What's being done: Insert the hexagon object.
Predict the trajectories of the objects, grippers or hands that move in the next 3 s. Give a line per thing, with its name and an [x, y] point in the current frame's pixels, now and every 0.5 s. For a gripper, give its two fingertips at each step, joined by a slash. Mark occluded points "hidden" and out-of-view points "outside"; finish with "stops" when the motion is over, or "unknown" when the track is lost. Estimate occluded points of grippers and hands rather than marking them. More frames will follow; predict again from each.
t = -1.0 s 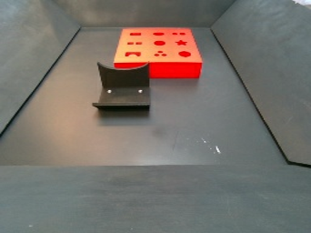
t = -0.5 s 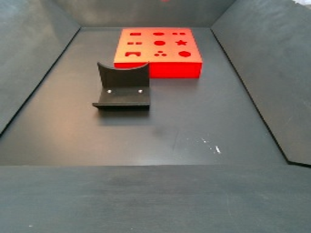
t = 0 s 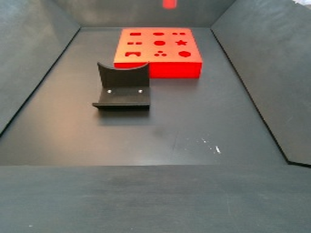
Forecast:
red hexagonal peg: [170, 4] [176, 11] [179, 19] [182, 24] [188, 26] [189, 28] [189, 31]
robot gripper: outside outside outside outside [185, 6]/[200, 4] [184, 10]/[198, 8] [183, 21]/[197, 19]

